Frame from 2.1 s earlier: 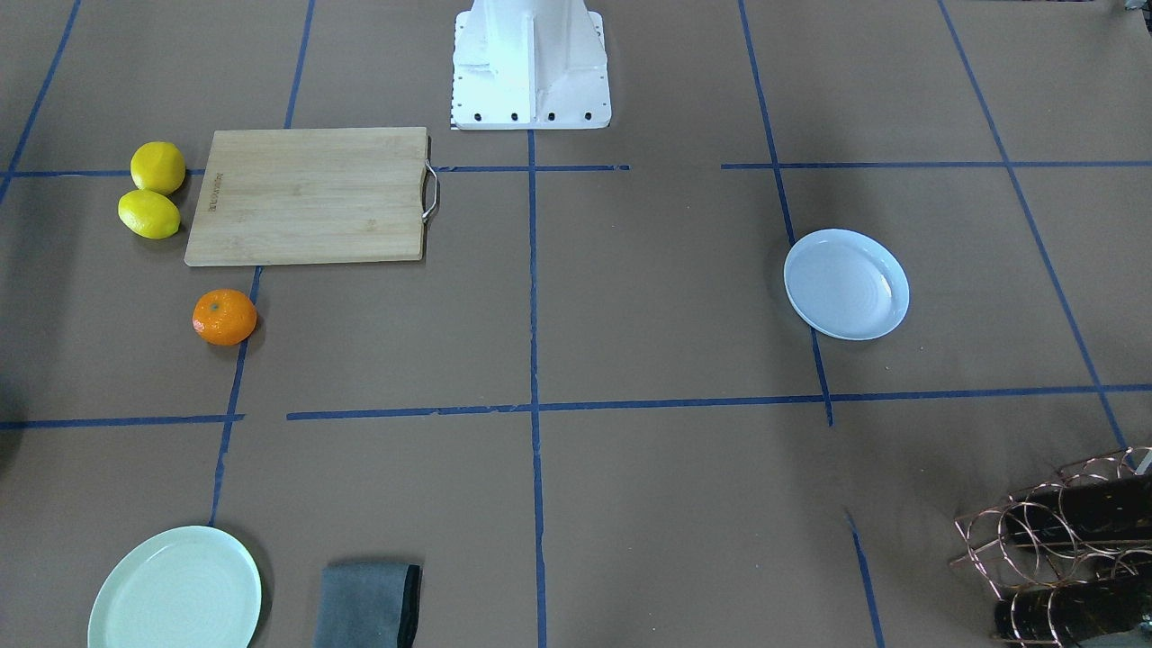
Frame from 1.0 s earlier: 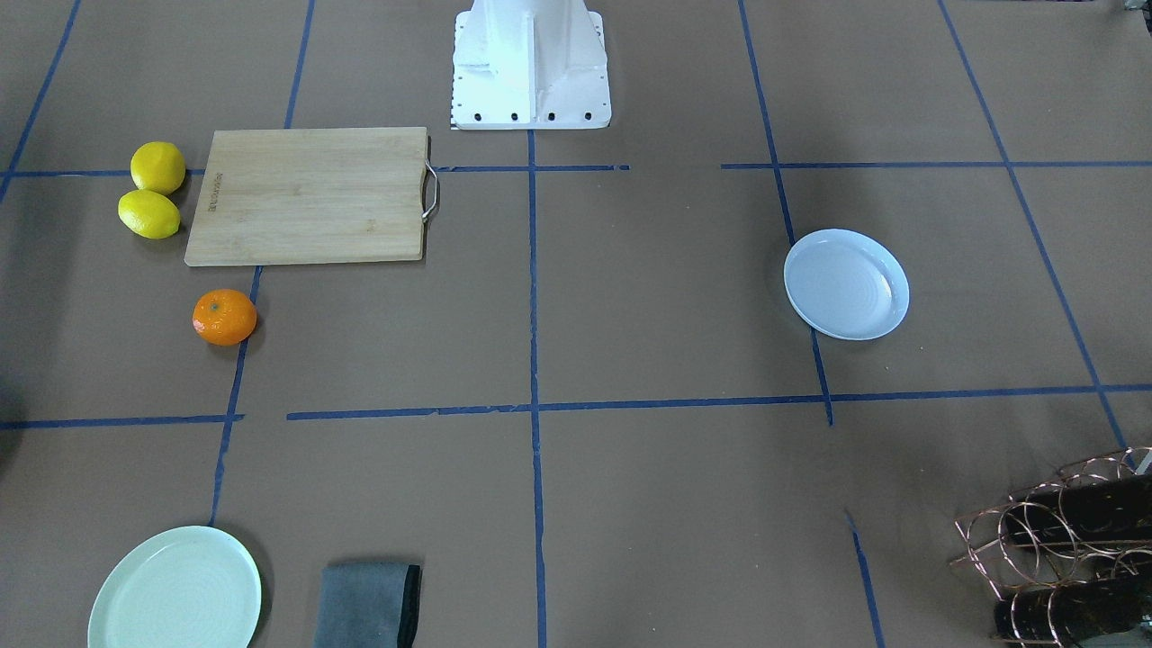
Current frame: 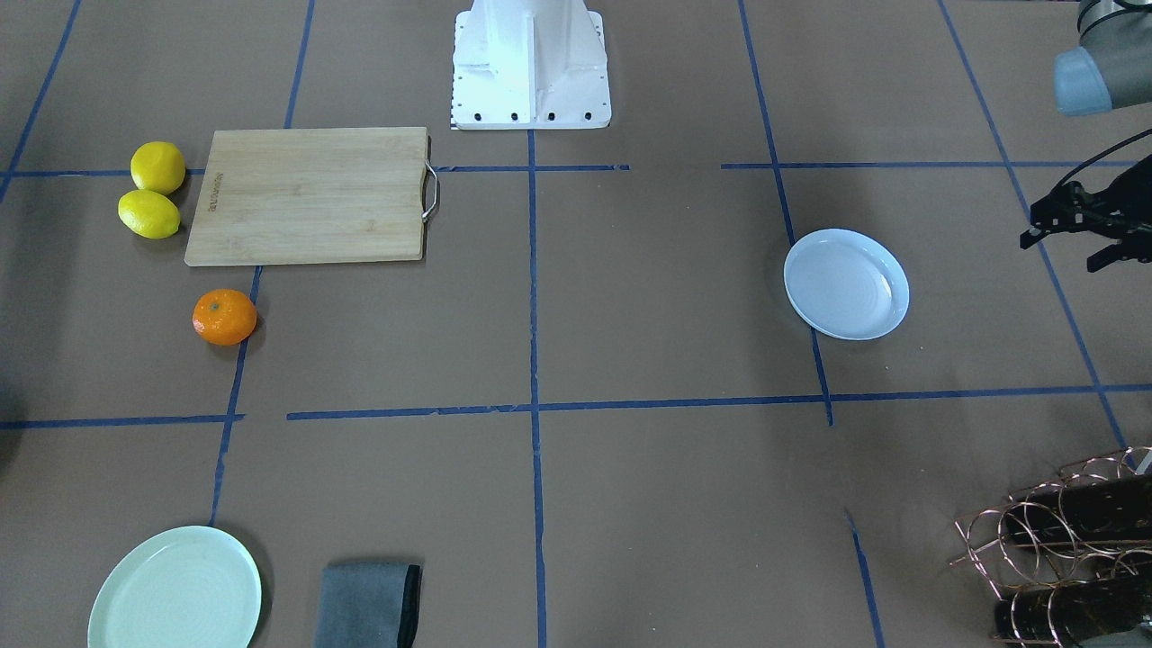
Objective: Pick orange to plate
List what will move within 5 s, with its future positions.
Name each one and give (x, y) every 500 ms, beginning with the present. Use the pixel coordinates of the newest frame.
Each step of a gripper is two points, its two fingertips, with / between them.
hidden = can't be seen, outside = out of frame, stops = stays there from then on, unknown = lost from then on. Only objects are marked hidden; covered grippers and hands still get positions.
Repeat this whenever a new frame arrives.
pale blue plate: (846, 284) (846, 284) (846, 284) (846, 284) (843, 284) (816, 278) (763, 277) (661, 288) (558, 299) (519, 304) (518, 304)
robot's left gripper: (1073, 269)/(1012, 249) (999, 273)/(944, 258) (946, 279)/(893, 269) (933, 285)/(885, 275) (910, 292)/(868, 282) (885, 290)/(876, 288) (827, 283)/(825, 282) (656, 285)/(654, 285) (580, 293)/(579, 293) (579, 287)/(561, 287) (584, 279)/(551, 276)
robot's right gripper: outside outside outside outside outside outside outside outside outside outside (17, 287)/outside

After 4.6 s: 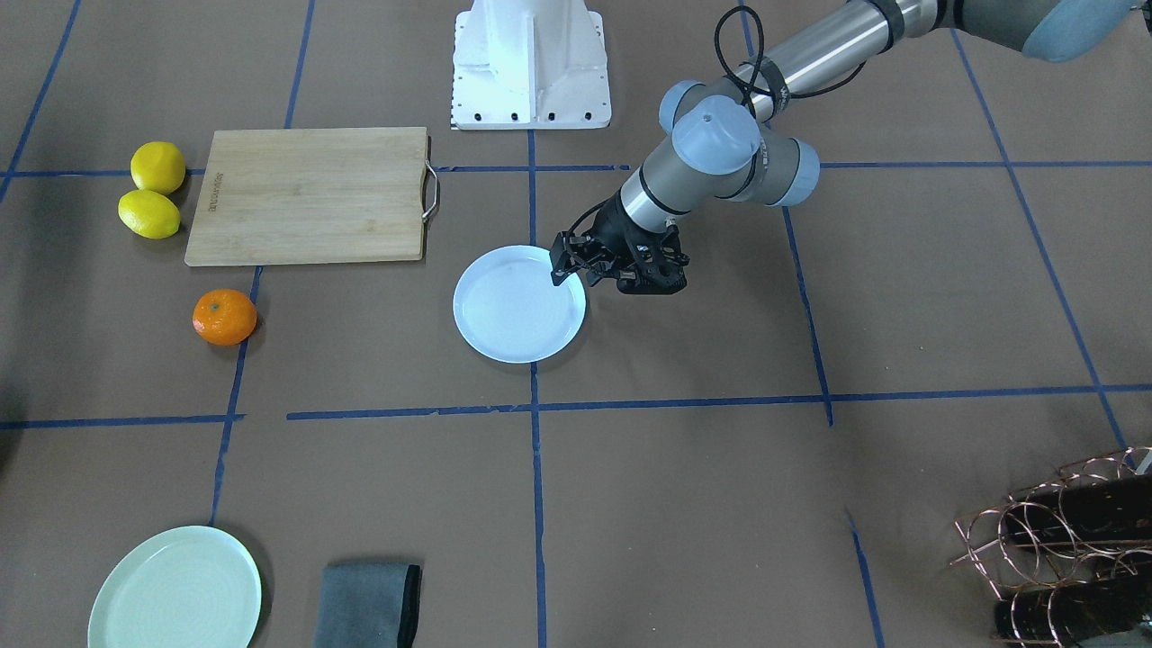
orange: (225, 317) (225, 317) (225, 317) (225, 317) (225, 317) (225, 317) (227, 316) (292, 296) (357, 275) (417, 276) (474, 288)
robot's left gripper: (581, 283)/(553, 282) (586, 278)/(553, 275) (590, 278)/(556, 275) (596, 280)/(562, 277) (599, 281)/(565, 278) (599, 281)/(565, 278) (602, 280)/(567, 277) (601, 276)/(567, 272) (608, 266)/(574, 261) (663, 256)/(630, 251) (690, 254)/(657, 249)
robot's right gripper: outside (53, 293)/outside (180, 284)/(111, 299) (252, 287)/(187, 297) (257, 302)/(190, 309) (254, 309)/(188, 316) (259, 323)/(196, 328) (263, 314)/(208, 319) (390, 279)/(336, 284) (522, 284)/(471, 281) (551, 299)/(501, 293)

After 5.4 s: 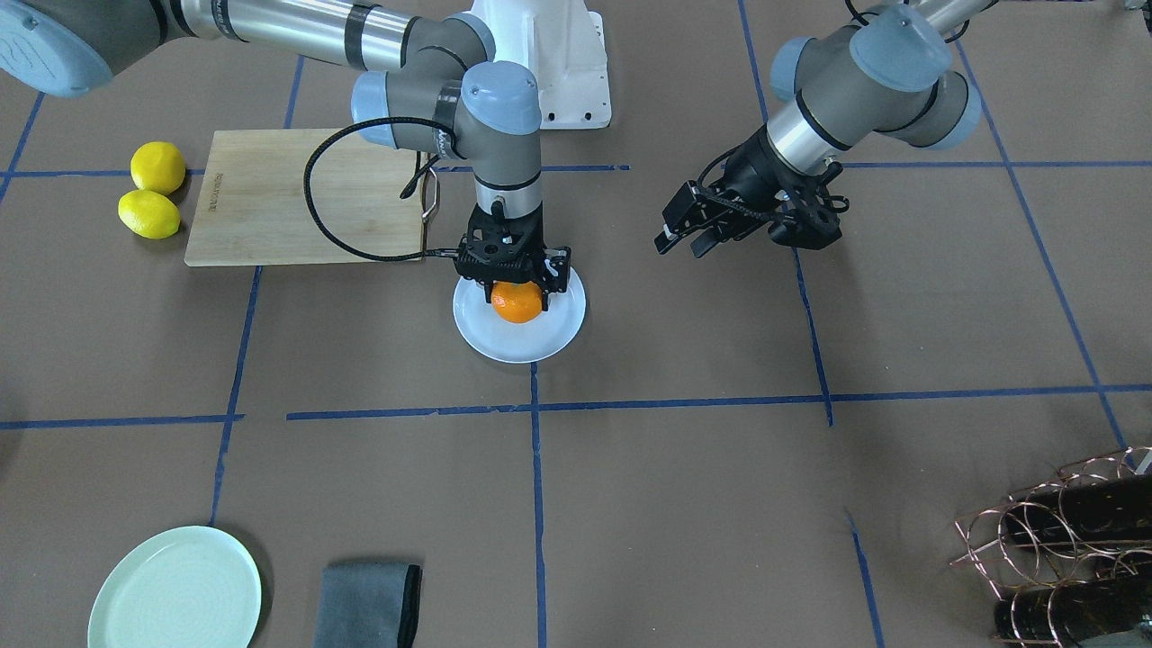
robot's left gripper: (691, 254)/(657, 249) (691, 254)/(657, 250) (694, 254)/(661, 250) (774, 255)/(739, 247) (964, 280)/(905, 258) outside/(1123, 248) outside outside outside outside outside
robot's right gripper: (545, 311)/(495, 304) (541, 316)/(487, 307) (542, 302)/(480, 295) (407, 280)/(340, 277) (96, 308)/(15, 314) outside outside outside outside outside outside

